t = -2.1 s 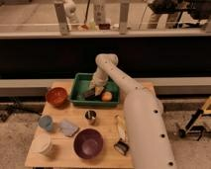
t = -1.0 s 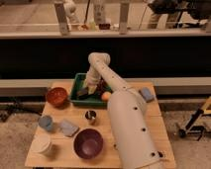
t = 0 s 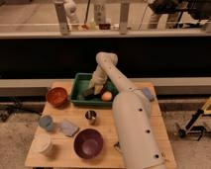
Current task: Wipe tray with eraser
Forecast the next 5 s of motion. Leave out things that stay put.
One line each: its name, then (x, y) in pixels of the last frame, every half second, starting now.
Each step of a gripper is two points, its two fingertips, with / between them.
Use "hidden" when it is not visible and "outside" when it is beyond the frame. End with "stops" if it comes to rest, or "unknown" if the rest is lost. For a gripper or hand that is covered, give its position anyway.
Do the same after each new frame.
black eraser: (89, 93) (85, 93) (88, 94) (91, 94) (90, 95) (85, 93) (86, 96) (93, 96) (92, 94) (87, 94) (82, 96)
orange peach: (107, 96) (106, 96) (108, 96) (109, 96) (110, 96) (110, 96) (110, 96) (111, 96) (111, 96) hidden hidden
robot's right gripper: (94, 91)/(93, 90) (90, 90)/(89, 89) (88, 93)/(87, 92) (95, 93)/(94, 93) (98, 92)/(97, 91) (91, 90)/(90, 89) (90, 94)/(89, 93) (98, 94)/(97, 94) (97, 91)/(96, 90) (90, 89)/(89, 89) (85, 94)/(84, 93)

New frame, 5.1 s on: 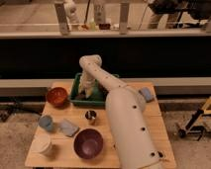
black eraser: (81, 96) (88, 97) (91, 96) (85, 94) (83, 96) (87, 97) (91, 96) (89, 95) (82, 94) (82, 96) (85, 98)
robot's right gripper: (86, 94)/(85, 94) (94, 96)/(93, 95) (97, 94)/(96, 93) (89, 91)/(88, 90) (87, 94)/(86, 93) (93, 95)/(92, 95) (97, 94)/(96, 93) (93, 91)/(93, 90) (87, 91)/(86, 91) (86, 95)/(85, 95) (91, 96)/(90, 95)

